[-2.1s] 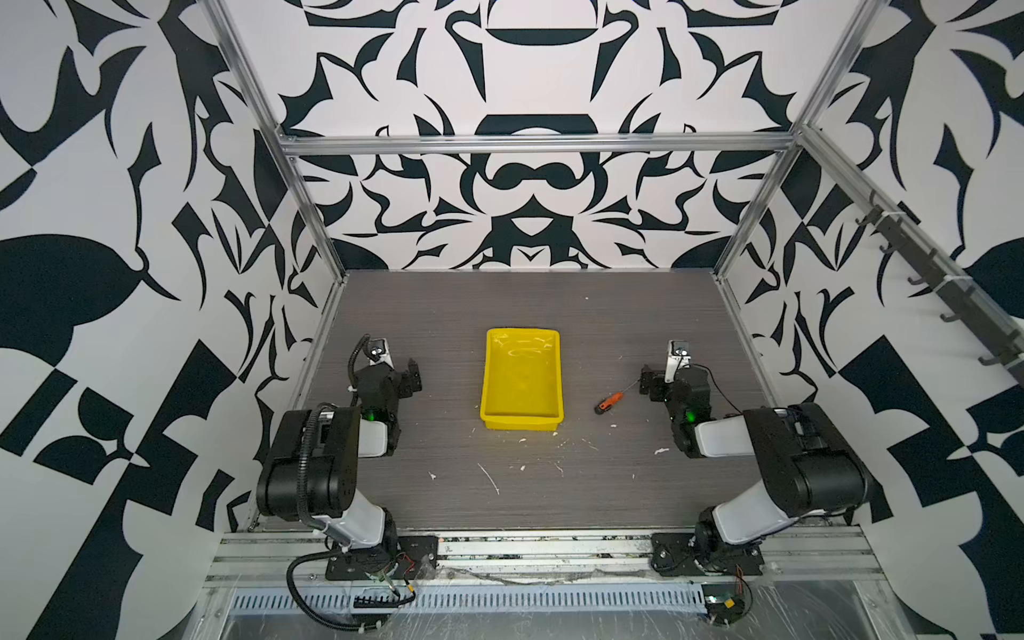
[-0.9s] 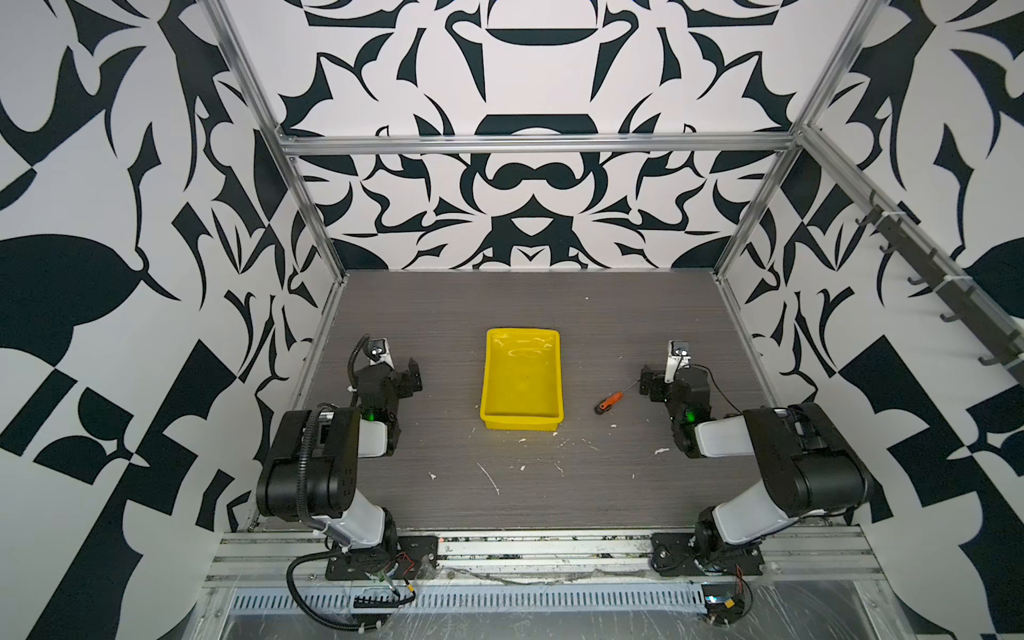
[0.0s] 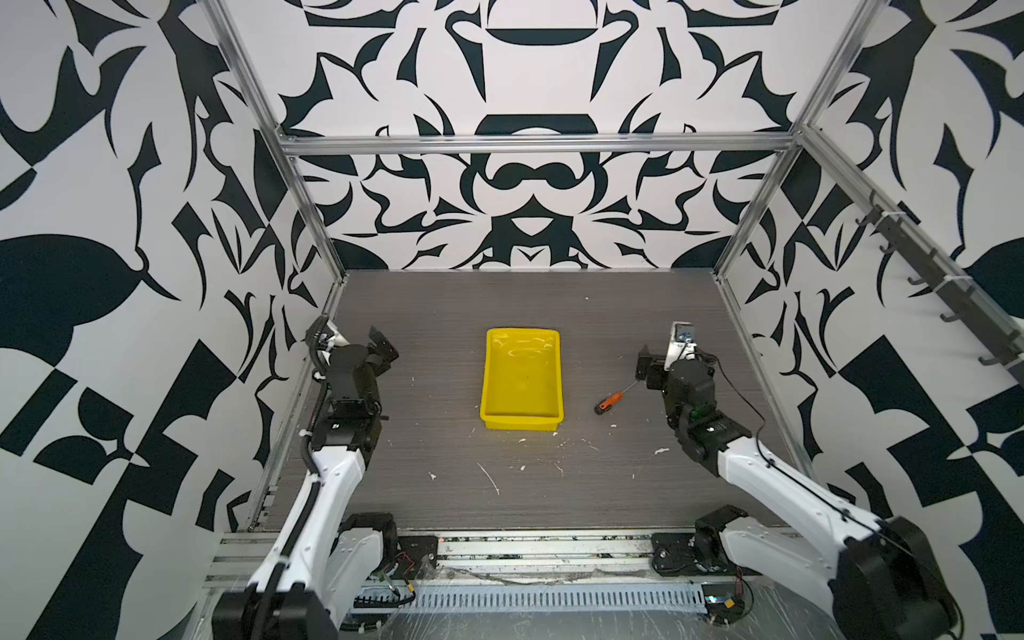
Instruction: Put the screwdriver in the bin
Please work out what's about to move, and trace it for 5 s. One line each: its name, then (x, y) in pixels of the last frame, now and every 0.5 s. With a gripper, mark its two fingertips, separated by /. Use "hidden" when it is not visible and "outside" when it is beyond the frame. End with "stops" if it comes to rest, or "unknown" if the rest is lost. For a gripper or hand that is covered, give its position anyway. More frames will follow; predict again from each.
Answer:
left gripper: (325, 326)/(373, 328) (363, 397)/(398, 394) (361, 398)/(396, 394) (358, 399)/(394, 394) (355, 402)/(394, 398) (355, 402)/(394, 398) (355, 402)/(394, 398) (355, 402)/(394, 399) (355, 403)/(394, 400) (357, 404)/(395, 402) (362, 409)/(399, 407)
right gripper: (645, 347)/(693, 347) (669, 405)/(704, 414) (667, 405)/(697, 422) (657, 402)/(683, 426) (630, 378)/(655, 408) (601, 394)/(621, 418) (601, 394)/(618, 414) (606, 398)/(621, 414) (610, 404)/(621, 411) (598, 403)/(609, 409) (539, 395)/(550, 397)

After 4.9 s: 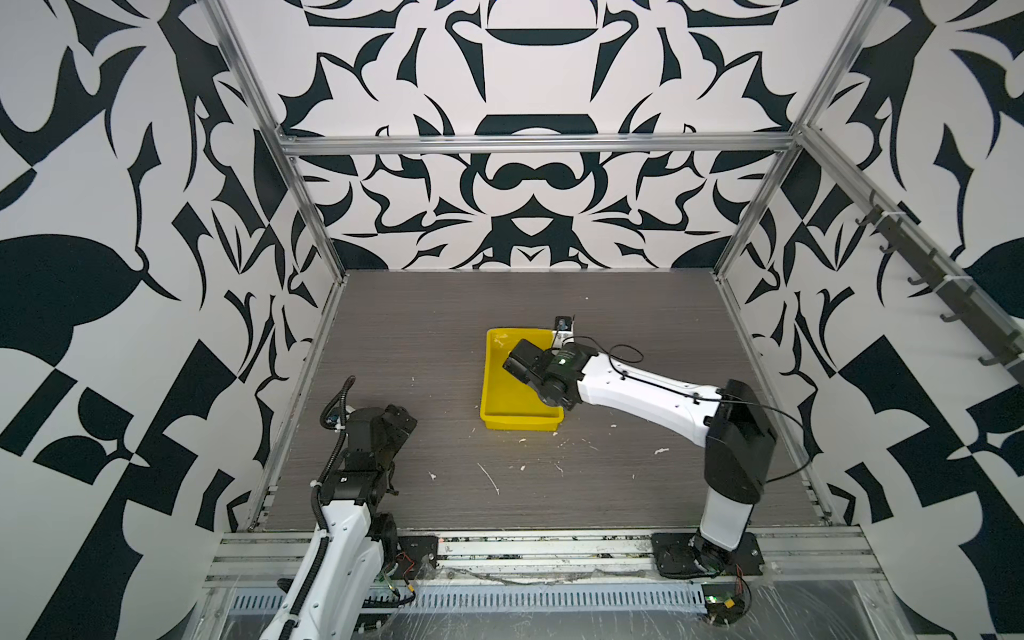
left gripper: (363, 410)/(400, 408) (359, 405)/(397, 402) (357, 405)/(395, 402) (357, 405)/(395, 402) (358, 405)/(397, 402) (358, 405)/(397, 402) (358, 405)/(397, 402) (366, 404)/(404, 402) (367, 398)/(406, 397) (345, 373)/(387, 373) (348, 370)/(392, 370)
right gripper: (544, 395)/(555, 398) (520, 394)/(531, 393) (511, 389)/(539, 385) (556, 362)/(596, 367) (611, 389)/(658, 368) (645, 358)/(693, 358) (646, 371)/(690, 371) (650, 368)/(692, 369) stops

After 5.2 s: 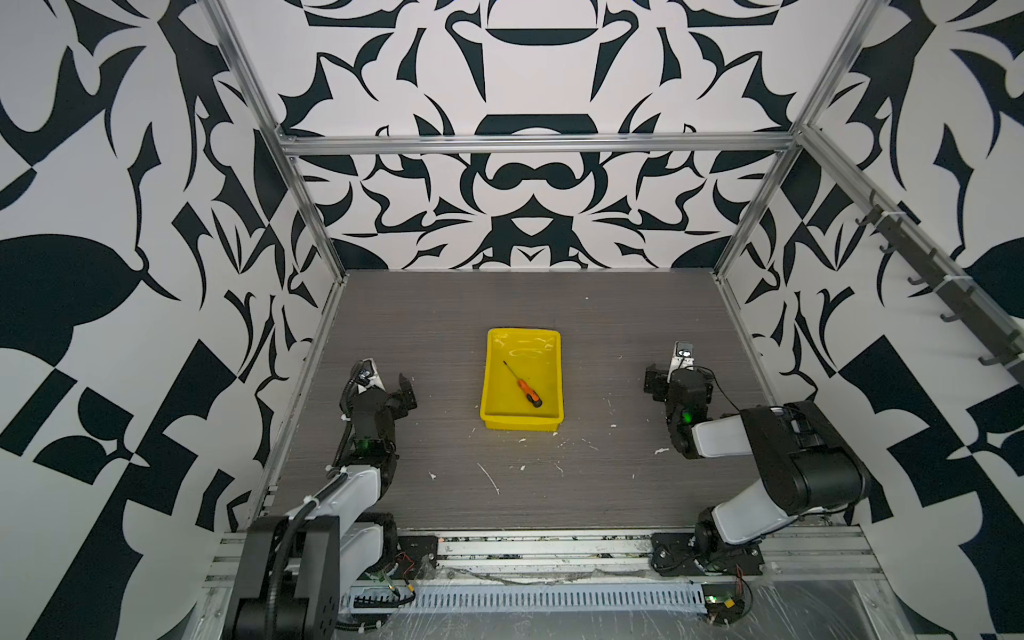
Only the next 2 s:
left gripper: (357, 374)/(400, 374) (371, 368)/(414, 368) (371, 364)/(414, 364) stops

